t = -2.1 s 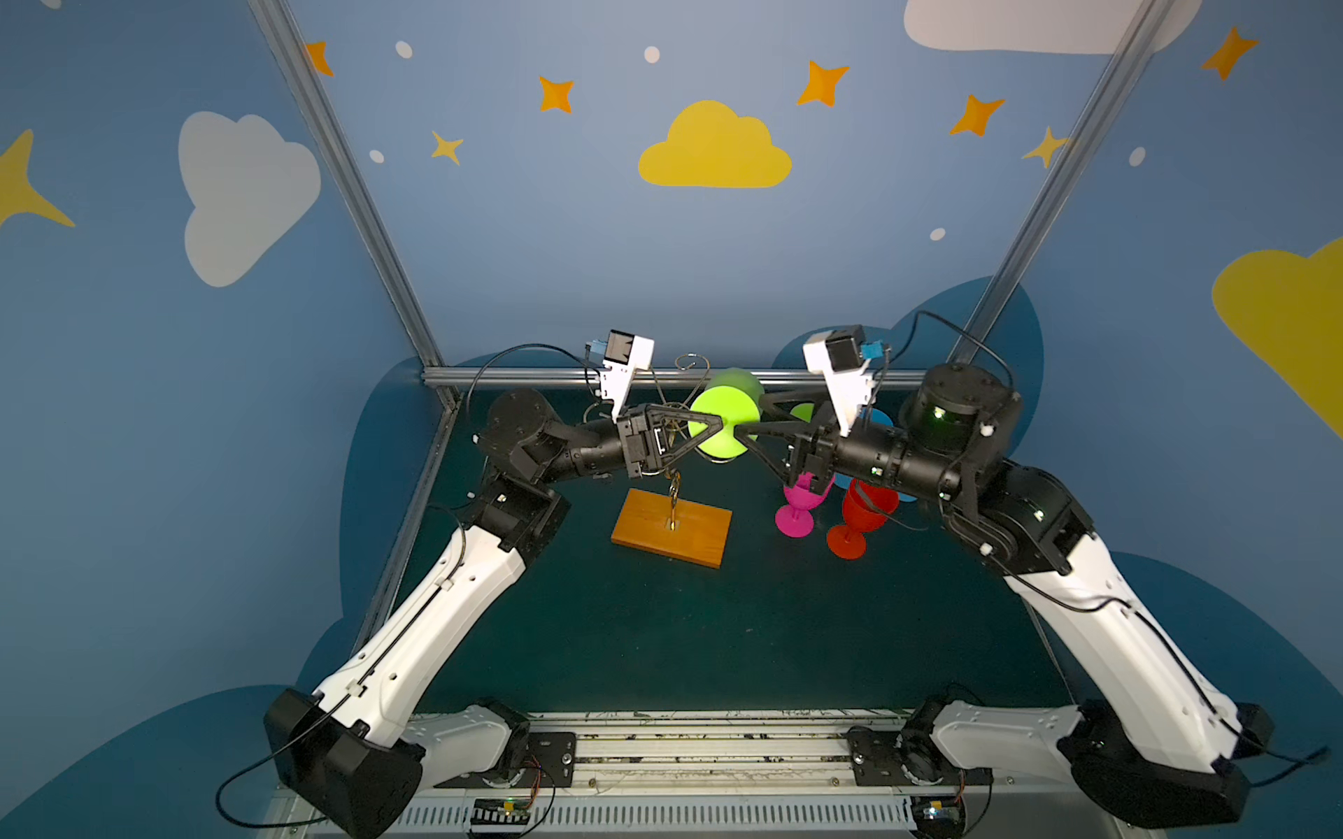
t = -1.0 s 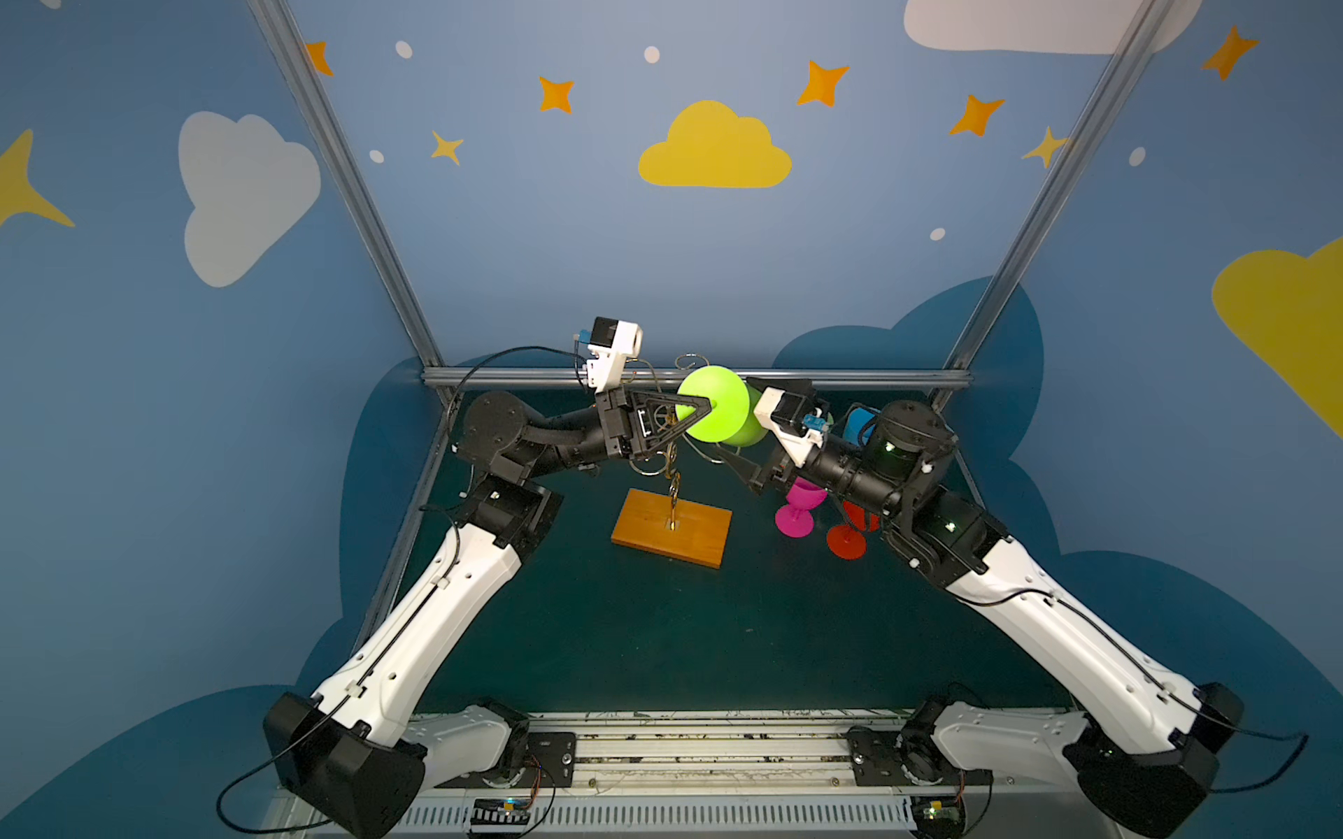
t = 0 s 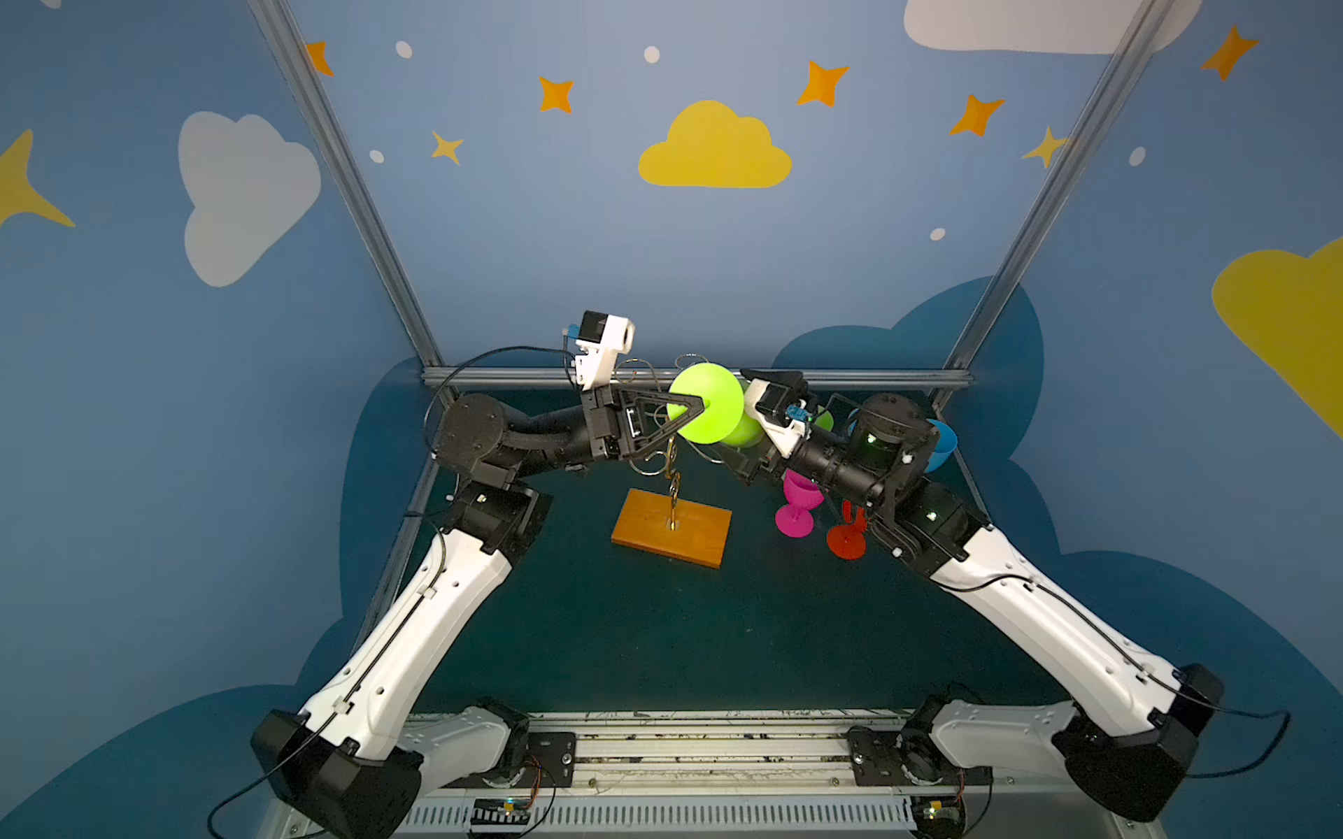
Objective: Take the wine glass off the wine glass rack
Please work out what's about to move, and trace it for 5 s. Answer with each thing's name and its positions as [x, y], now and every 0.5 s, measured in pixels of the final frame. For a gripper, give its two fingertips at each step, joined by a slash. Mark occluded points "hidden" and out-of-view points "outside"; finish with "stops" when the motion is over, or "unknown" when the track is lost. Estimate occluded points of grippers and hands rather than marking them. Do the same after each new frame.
green plastic wine glass: [720, 409] [722, 409] [724, 405] [763, 413] [782, 439] [771, 459] [767, 464] [764, 465] [759, 455] [745, 448] [748, 450]
left gripper: [703, 401]/[703, 409] [703, 399]/[703, 407] [697, 388]/[697, 396] [673, 370]/[675, 385] [654, 373]/[687, 411] [679, 385]/[706, 424] [682, 397]/[708, 419] [680, 406]/[704, 415] [666, 404]/[684, 412] [664, 403]/[674, 410] [651, 400]/[671, 418]
right gripper: [745, 373]/[724, 449] [745, 378]/[722, 449] [751, 390]/[724, 449] [793, 404]/[744, 457] [811, 440]/[762, 492] [803, 460]/[756, 511] [801, 465]/[754, 514] [806, 472]/[756, 514] [823, 471]/[774, 502] [819, 449]/[783, 482] [799, 458]/[788, 472]

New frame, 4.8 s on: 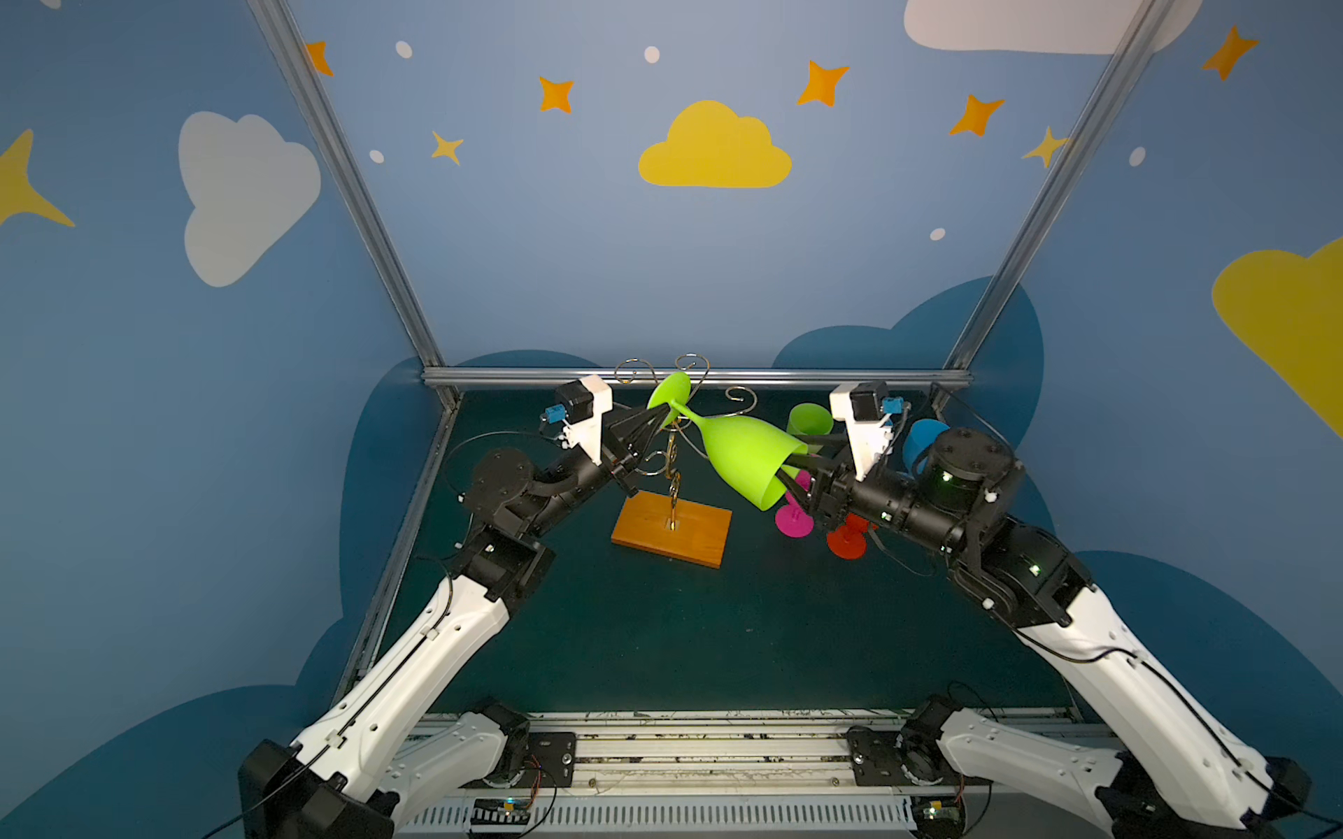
green plastic wine glass: [743, 451] [755, 449] [797, 503] [797, 591] [793, 575] [782, 570] [767, 573] [755, 575] stops
left gripper: [663, 405]/[671, 413] [632, 392]/[669, 426] [497, 409]/[564, 419] [449, 449]/[508, 438] [449, 452]/[508, 441] [453, 454]/[512, 443] [459, 454]/[519, 443] [475, 470]/[534, 460] [501, 524]/[556, 521] [511, 537]/[563, 538] [517, 532]/[567, 534]
right gripper: [791, 457]/[779, 472] [810, 459]/[802, 472] [865, 510]/[858, 522] [837, 575]/[829, 583] [818, 557]/[812, 567] [832, 542]/[822, 550] [869, 530]/[849, 532] [899, 523]/[869, 523] stops

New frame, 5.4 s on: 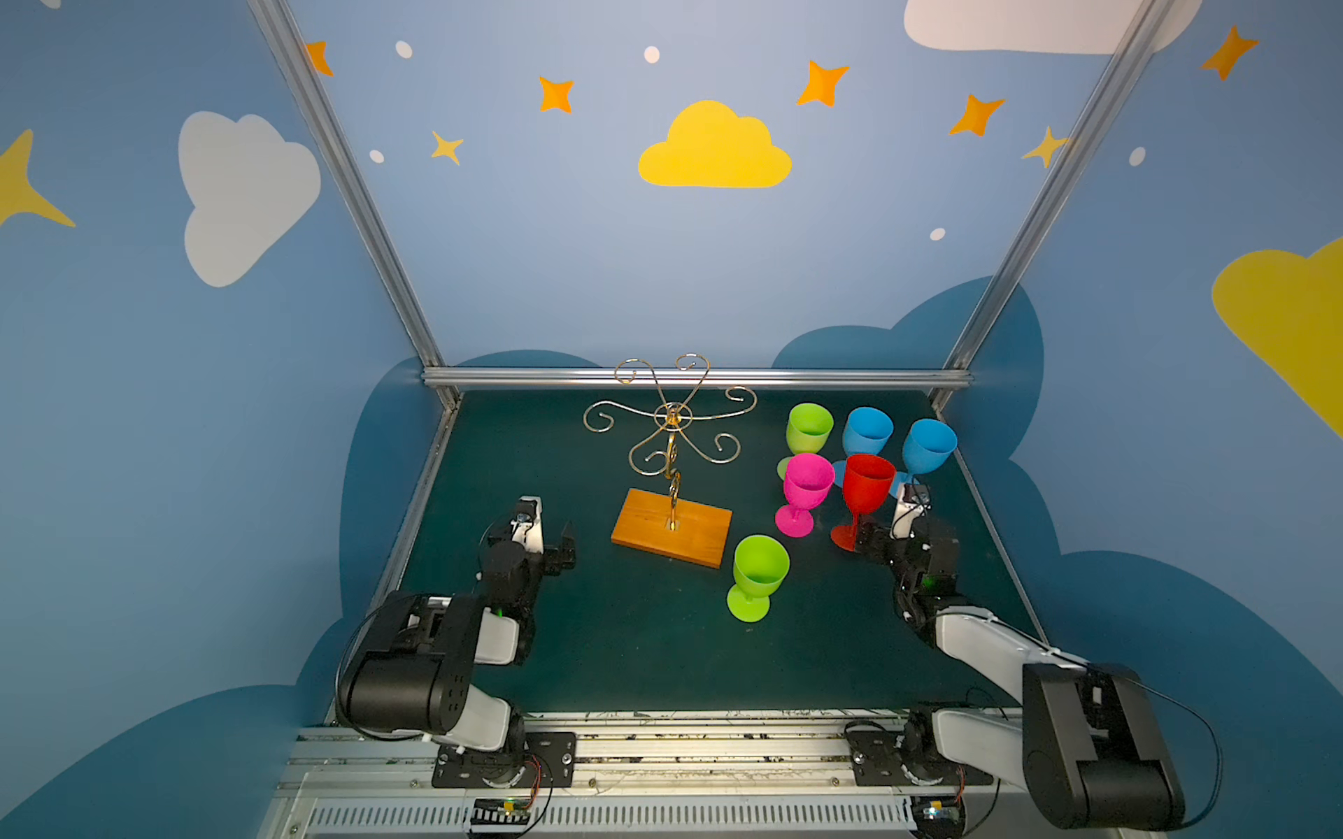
right gripper: [898, 520]/[860, 524] [886, 511]/[844, 515] [883, 517]/[842, 521] [885, 524]/[843, 528] [888, 523]/[848, 527] [898, 515]/[859, 517] [903, 501]/[872, 501] [890, 488]/[869, 491] [878, 494]/[860, 493] [869, 507]/[852, 500] [870, 526]/[857, 516]

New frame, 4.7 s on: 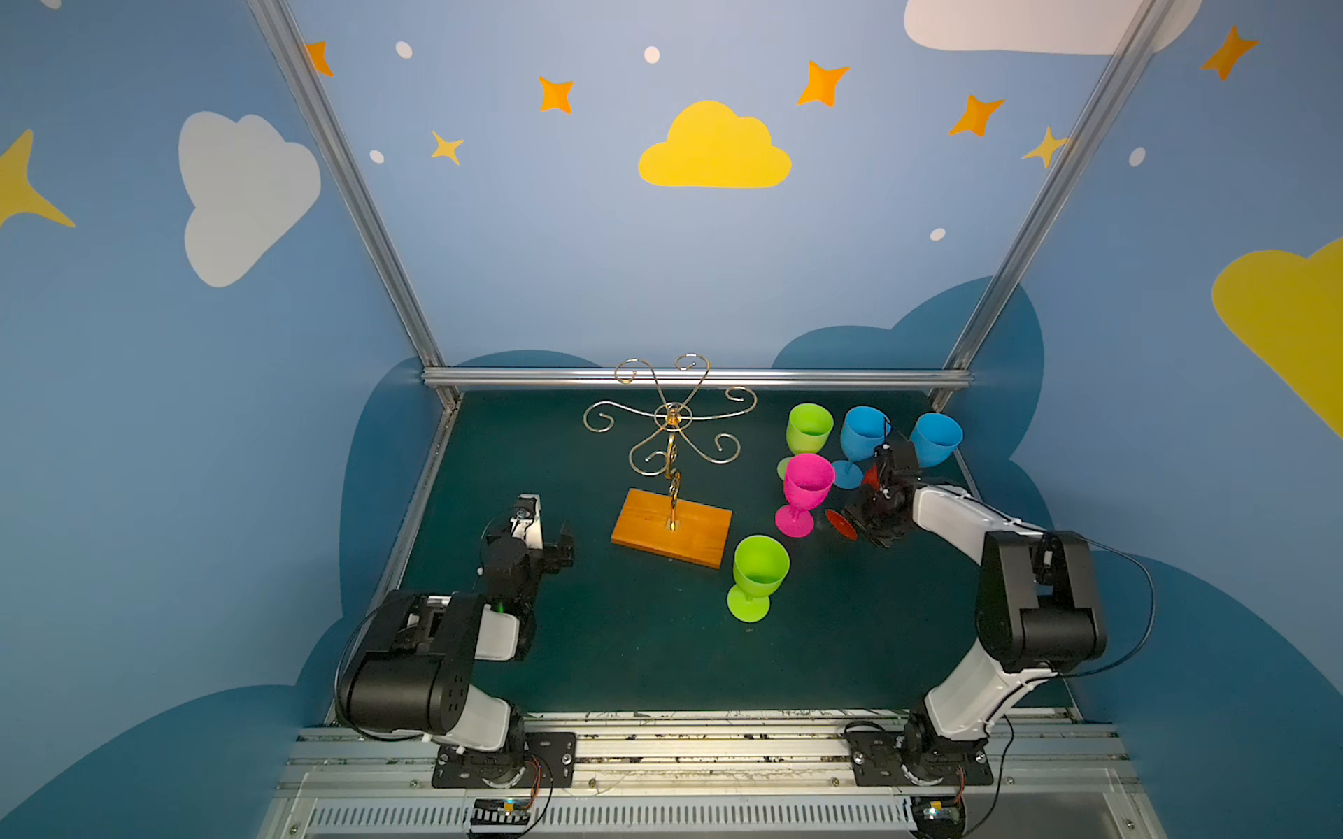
red plastic wine glass: [871, 493] [884, 509] [883, 508] [850, 534] [846, 519] [852, 505] [830, 490] [808, 480] [788, 487] [767, 494] [746, 500]
left gripper: [518, 529]/[569, 529] [518, 529]/[569, 529] [518, 529]/[569, 529] [518, 529]/[569, 529] [514, 527]/[565, 527] [504, 513]/[557, 512] [547, 467]/[582, 472] [590, 433]/[610, 443] [634, 445]/[649, 455] [678, 458]/[688, 467] [706, 469]/[713, 478]
right gripper: [869, 512]/[852, 503] [870, 531]/[857, 521] [862, 540]/[849, 532] [841, 569]/[829, 563] [835, 559]/[822, 553] [847, 545]/[832, 541] [832, 530]/[819, 529] [818, 519]/[806, 521] [807, 523]/[795, 527] [796, 527]/[785, 532] [788, 528]/[775, 538]

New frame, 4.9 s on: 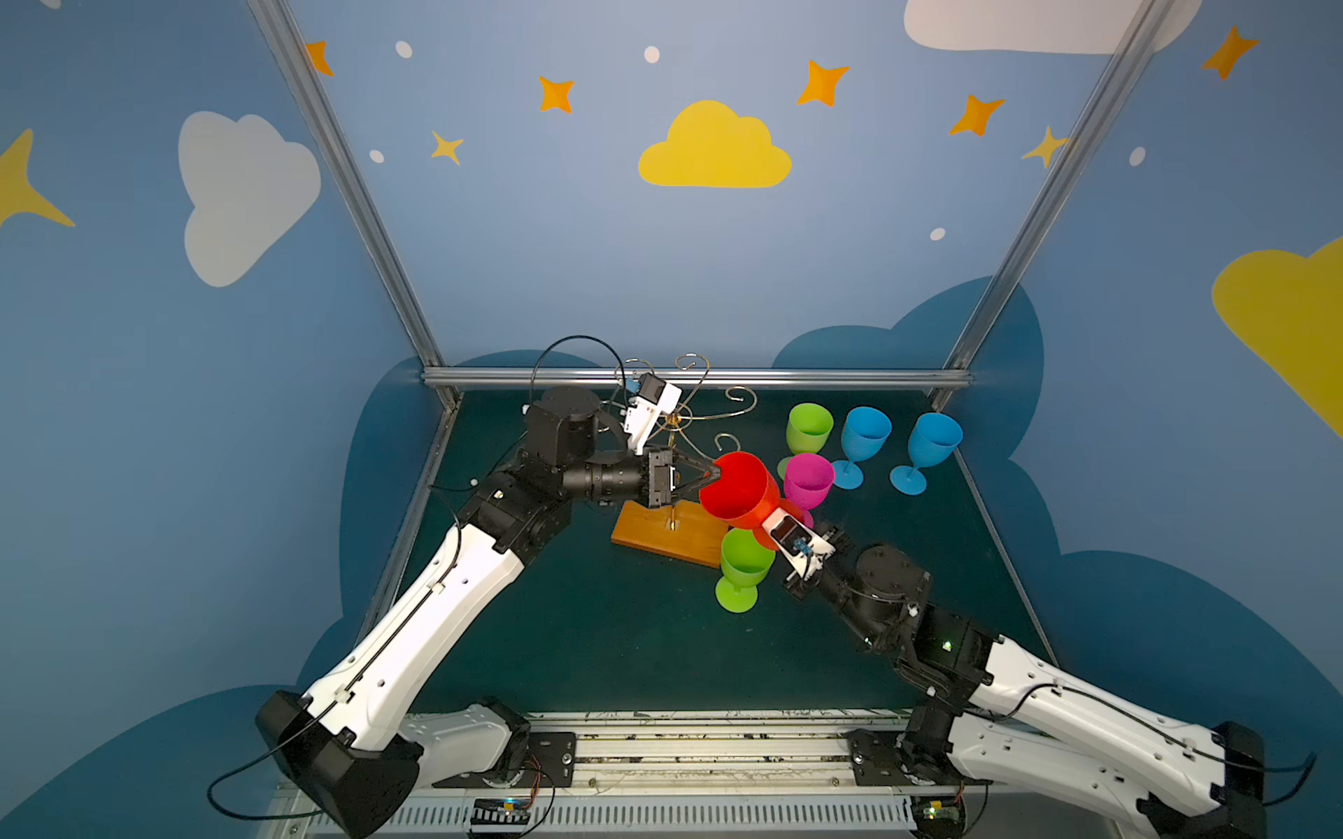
red plastic wine glass: [751, 499] [727, 502] [684, 526] [616, 561] [599, 558] [603, 540] [612, 530] [614, 547] [618, 562] stops
left gripper: [713, 468]/[720, 476] [678, 475]/[684, 484] [634, 503]/[636, 512] [569, 540]/[575, 548] [563, 539]/[571, 547] [579, 523]/[588, 531] [586, 513]/[595, 519] [590, 526]/[599, 533] [599, 535]/[607, 550] [589, 538]/[604, 550] [543, 540]/[579, 540]
right gripper: [787, 531]/[776, 537] [794, 516]/[770, 543] [820, 526]/[779, 539] [875, 520]/[835, 523] [898, 517]/[862, 516] [909, 516]/[877, 513] [912, 514]/[878, 509] [915, 511]/[880, 506] [917, 510]/[883, 505] [916, 510]/[881, 507] [911, 516]/[874, 515]

